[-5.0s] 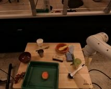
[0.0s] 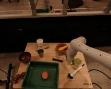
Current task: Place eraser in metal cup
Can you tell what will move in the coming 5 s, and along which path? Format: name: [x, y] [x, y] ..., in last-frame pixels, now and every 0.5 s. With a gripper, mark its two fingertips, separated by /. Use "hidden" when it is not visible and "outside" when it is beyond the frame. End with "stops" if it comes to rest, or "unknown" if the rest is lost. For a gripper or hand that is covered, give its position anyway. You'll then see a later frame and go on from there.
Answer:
robot's right gripper: [68, 64]/[67, 53] [67, 64]/[65, 53] [66, 64]/[64, 54] [66, 65]/[63, 54] [65, 65]/[63, 55] [65, 65]/[63, 55] [65, 65]/[62, 55] [63, 64]/[60, 54] [61, 63]/[58, 54] [59, 60]/[58, 57] [59, 58]/[59, 57]

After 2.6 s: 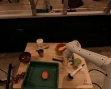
whiteboard eraser: [58, 59] [58, 59] [58, 59] [58, 58] [59, 58] [59, 58] [57, 57] [55, 57] [54, 56] [52, 55] [50, 55]
robot's right gripper: [65, 65]/[63, 55] [64, 65]/[62, 55] [62, 64]/[60, 54] [61, 63]/[58, 54] [59, 60]/[58, 58] [59, 57]/[59, 57] [59, 55]/[59, 55] [58, 54]/[58, 54] [55, 54]/[55, 54] [53, 54]/[52, 54] [50, 54]/[49, 53]

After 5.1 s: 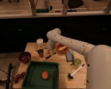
whiteboard eraser: [50, 55] [48, 54] [46, 53] [45, 53] [43, 53] [41, 52] [40, 51] [39, 51] [38, 50] stops
robot's right gripper: [49, 54]/[49, 53] [47, 53]/[46, 52] [45, 52]/[45, 52] [44, 52]/[44, 51] [43, 52]/[42, 51] [40, 51]/[39, 51] [39, 51]/[39, 50] [41, 51]/[37, 48] [43, 52]/[35, 47] stops

